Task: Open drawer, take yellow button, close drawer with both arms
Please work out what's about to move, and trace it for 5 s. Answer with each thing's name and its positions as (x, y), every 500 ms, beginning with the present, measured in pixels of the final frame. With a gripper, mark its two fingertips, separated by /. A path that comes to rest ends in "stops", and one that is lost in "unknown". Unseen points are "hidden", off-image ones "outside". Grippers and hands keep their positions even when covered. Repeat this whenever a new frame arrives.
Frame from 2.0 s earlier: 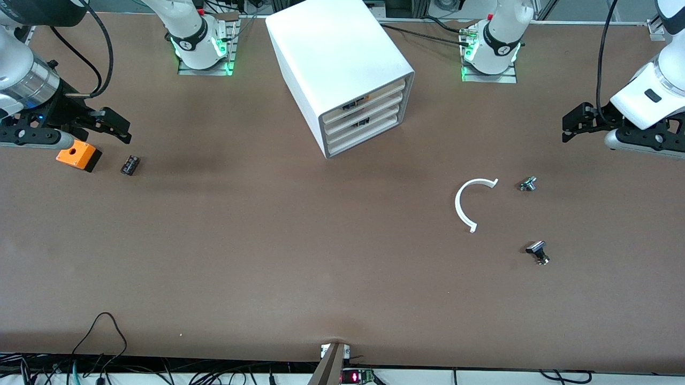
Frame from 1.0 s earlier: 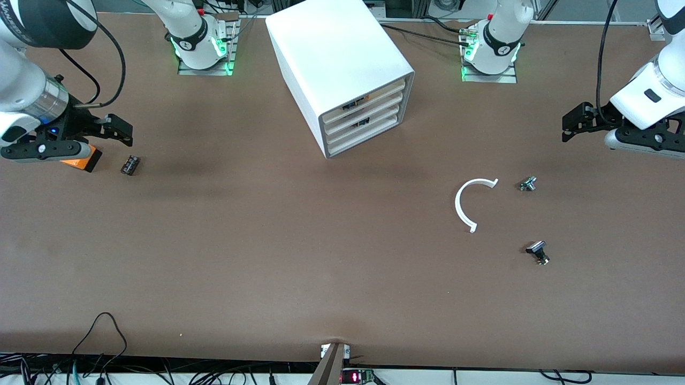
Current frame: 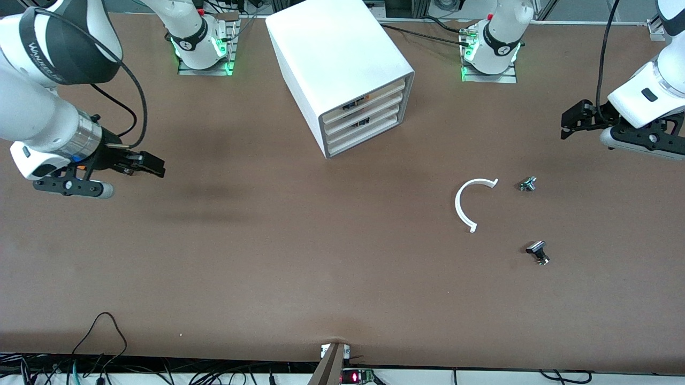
white top drawer: (353, 79) (353, 79) (353, 79) (353, 79) (353, 79) (353, 79) (353, 79) (353, 79) (356, 88) (369, 112) (374, 121)
yellow push button with black body: (354, 101) (354, 101) (354, 101) (354, 101) (354, 101) (354, 101) (354, 101) (354, 101) (357, 107) (372, 133) (377, 140)
robot's left gripper: (563, 136)/(606, 146) (522, 108)/(556, 122) (458, 117)/(477, 132) (413, 122)/(421, 138) (388, 108)/(393, 122) (383, 91)/(385, 104) (381, 94)/(382, 100) (381, 95)/(382, 99) (383, 104)/(383, 107) (400, 134)/(401, 137) (404, 140)/(404, 144)
robot's right gripper: (124, 169)/(160, 174) (150, 169)/(186, 175) (185, 163)/(220, 174) (216, 163)/(249, 178) (250, 159)/(280, 177) (271, 151)/(299, 173) (290, 149)/(316, 172) (294, 152)/(320, 176) (310, 155)/(336, 179) (331, 157)/(354, 181) (356, 144)/(375, 170)

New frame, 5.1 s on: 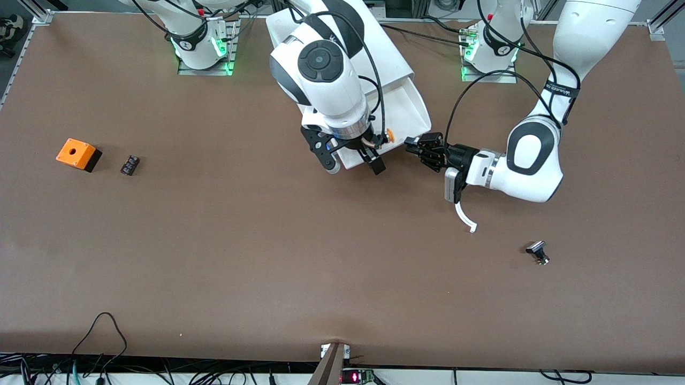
yellow push button with black body: (378, 140) (378, 140) (378, 140) (378, 140) (376, 140) (347, 149) (299, 164) (230, 191) (179, 209) (150, 208) (149, 206)
robot's left gripper: (405, 141)/(406, 147) (421, 141)/(426, 159) (444, 151)/(461, 168) (454, 153)/(476, 170) (485, 165)/(517, 182) (487, 171)/(523, 189) (461, 186)/(497, 182) (412, 190)/(444, 181) (381, 170)/(412, 163) (370, 151)/(400, 144) (370, 149)/(400, 141)
robot's right gripper: (358, 143)/(377, 170) (370, 136)/(386, 163) (372, 128)/(389, 155) (375, 127)/(389, 149) (377, 133)/(383, 142) (369, 139)/(375, 148) (308, 153)/(318, 160) (223, 185)/(236, 189) (175, 204)/(187, 206) (144, 203)/(155, 203) (144, 199)/(154, 199)

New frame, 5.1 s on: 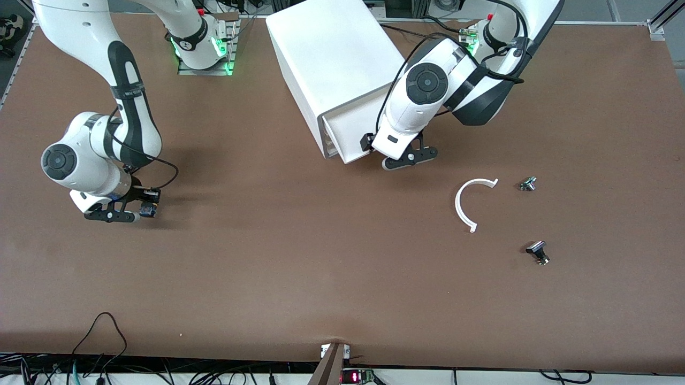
white top drawer: (372, 117) (372, 117) (368, 109) (361, 95) (354, 82) stops
robot's left gripper: (370, 148)/(400, 141) (376, 155)/(406, 147) (373, 151)/(402, 142) (362, 134)/(391, 126) (356, 120)/(385, 113) (354, 118)/(383, 110) (374, 135)/(405, 127) (442, 155)/(478, 150) (508, 160)/(550, 165) (549, 150)/(590, 156) (565, 141)/(607, 145)
robot's right gripper: (145, 199)/(155, 200) (152, 203)/(162, 204) (148, 211)/(167, 212) (137, 214)/(166, 214) (114, 213)/(147, 210) (94, 195)/(132, 189) (87, 177)/(125, 176) (76, 158)/(115, 161) (75, 146)/(114, 150) (81, 139)/(121, 142) (77, 138)/(118, 141)

